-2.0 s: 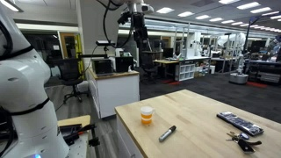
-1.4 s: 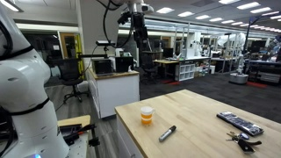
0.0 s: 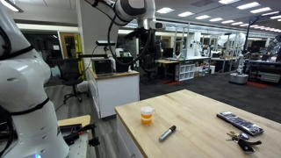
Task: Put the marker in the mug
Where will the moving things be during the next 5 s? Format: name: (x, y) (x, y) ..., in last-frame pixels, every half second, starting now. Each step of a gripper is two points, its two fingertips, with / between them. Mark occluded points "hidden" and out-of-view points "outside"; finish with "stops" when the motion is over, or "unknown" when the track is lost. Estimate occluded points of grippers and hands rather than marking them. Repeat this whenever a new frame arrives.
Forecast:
gripper: (156, 67)/(146, 67) (156, 68)/(146, 68) (165, 75)/(153, 75) (174, 88)/(161, 87) (177, 102)/(163, 99) (175, 114)/(161, 110) (172, 124)/(158, 118) (171, 129)/(158, 122) (171, 132)/(157, 124) (170, 135)/(157, 127) (170, 138)/(157, 131)

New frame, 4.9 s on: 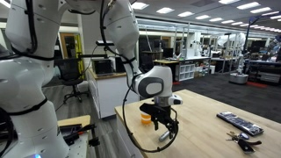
gray marker with black cap: (168, 133) (168, 134) (168, 134) (170, 131) (172, 120) (169, 111) (161, 107) (156, 104) (152, 104) (149, 104) (148, 105)
gripper: (171, 137)/(157, 130) (169, 141)/(158, 134) (168, 139)/(163, 136) (171, 135)/(168, 133) (173, 125)/(169, 124) (172, 115)/(167, 114) (163, 110)/(159, 109) (158, 106)/(154, 106) (153, 106)/(149, 105) (151, 106)/(147, 105) (149, 107)/(145, 106)

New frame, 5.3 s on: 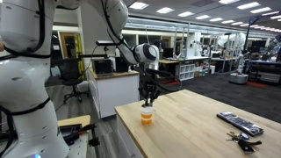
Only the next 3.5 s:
gripper: (151, 106)/(147, 106) (154, 107)/(150, 106) (153, 106)/(150, 106) (154, 105)/(151, 105) (154, 105)/(152, 105) (156, 104)/(150, 104) (159, 102)/(149, 102) unknown

